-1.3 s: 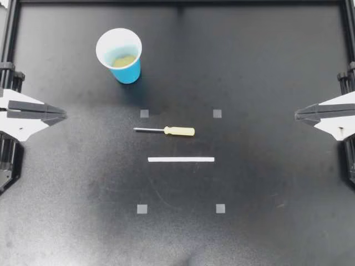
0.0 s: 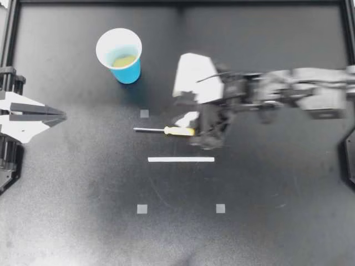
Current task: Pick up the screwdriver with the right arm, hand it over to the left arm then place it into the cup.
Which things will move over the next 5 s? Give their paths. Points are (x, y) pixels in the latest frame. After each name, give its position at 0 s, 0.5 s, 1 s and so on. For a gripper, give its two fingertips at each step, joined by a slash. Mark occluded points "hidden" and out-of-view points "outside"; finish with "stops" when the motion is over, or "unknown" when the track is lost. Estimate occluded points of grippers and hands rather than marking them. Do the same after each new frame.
yellow-handled screwdriver: (168, 131) (168, 131) (168, 131) (167, 131) (163, 131) (156, 136) (141, 131) (140, 130) (140, 131) (138, 132) (129, 95)
robot's left gripper: (57, 114)/(56, 120) (58, 115)/(57, 121) (58, 115)/(57, 121) (57, 115)/(57, 121) (68, 100)/(65, 142) (85, 102)/(83, 142) (109, 102)/(108, 141) (127, 112)/(125, 138) (125, 123)/(125, 126) (125, 124)/(125, 127) (117, 83)/(118, 86)
robot's right gripper: (173, 127)/(177, 98) (168, 137)/(170, 110) (168, 140)/(170, 115) (170, 132)/(170, 125) (171, 129)/(172, 124) (167, 140)/(167, 135) (150, 137)/(150, 131) (149, 136)/(150, 130) (149, 135)/(150, 129) (148, 150)/(152, 109) (187, 145)/(188, 103)

